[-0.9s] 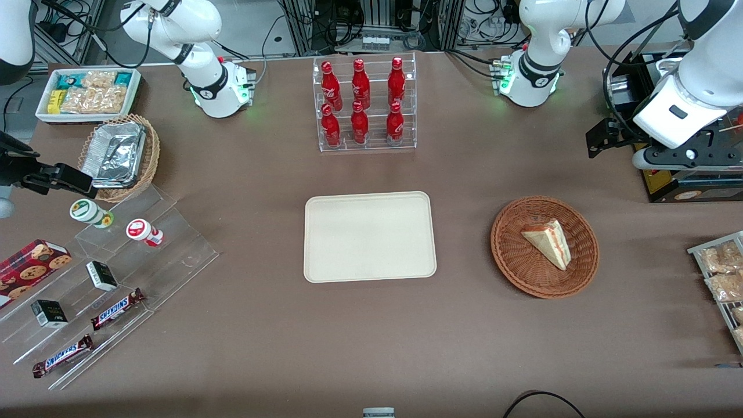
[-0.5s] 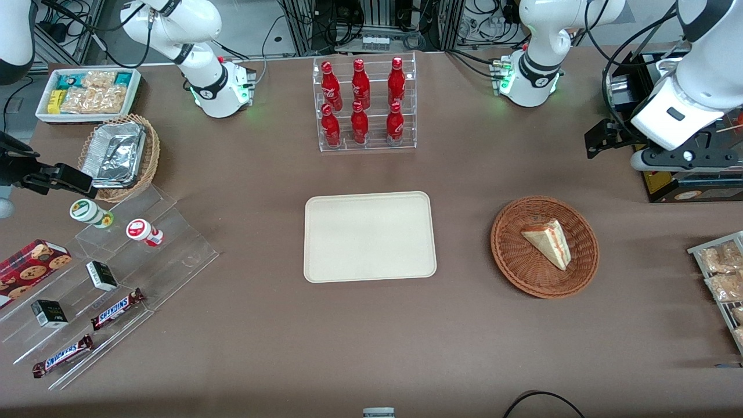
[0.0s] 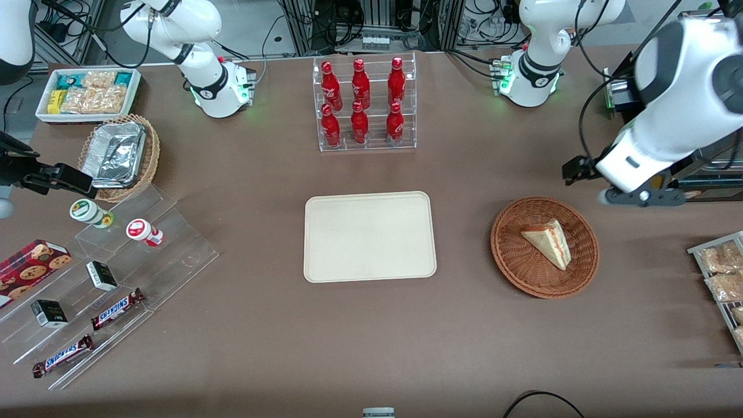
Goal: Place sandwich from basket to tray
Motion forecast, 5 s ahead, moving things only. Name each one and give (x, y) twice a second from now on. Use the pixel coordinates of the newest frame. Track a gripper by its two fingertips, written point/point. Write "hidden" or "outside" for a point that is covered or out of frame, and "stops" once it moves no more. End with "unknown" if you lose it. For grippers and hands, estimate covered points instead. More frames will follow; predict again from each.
triangular sandwich: (549, 243) (549, 243) (549, 243) (549, 243) (549, 243) (549, 243) (549, 243) (549, 243) (548, 240) (520, 236) (464, 235)
gripper: (568, 182)/(611, 183) (548, 206)/(585, 207) (546, 217)/(581, 217) (554, 231)/(585, 217) (552, 242)/(572, 220) (549, 241)/(568, 218) (543, 245)/(561, 223) (540, 242)/(553, 225) (546, 232)/(552, 225) (519, 225)/(525, 222) (464, 218)/(470, 217)

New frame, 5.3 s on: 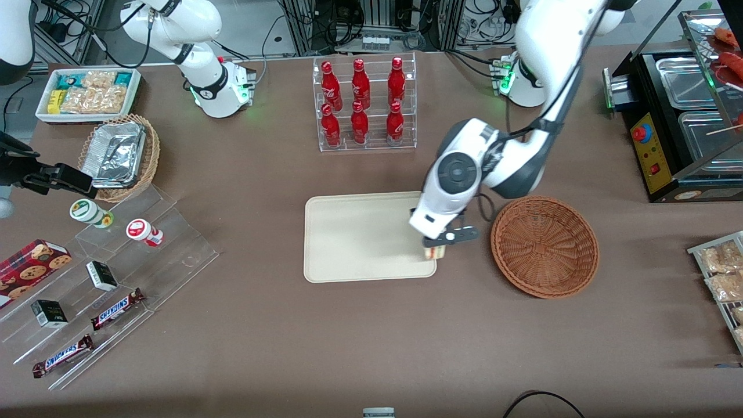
triangular sandwich: (432, 235) (413, 235) (394, 235) (376, 235) stops
gripper: (432, 219)/(438, 218) (388, 219)/(394, 218) (374, 220)/(379, 219) (372, 222)/(377, 220) (372, 223)/(377, 221) (363, 227)/(384, 219) (356, 227)/(386, 216) (385, 226)/(421, 222) (451, 239)/(492, 234) (512, 224)/(556, 224) (558, 186)/(604, 187)

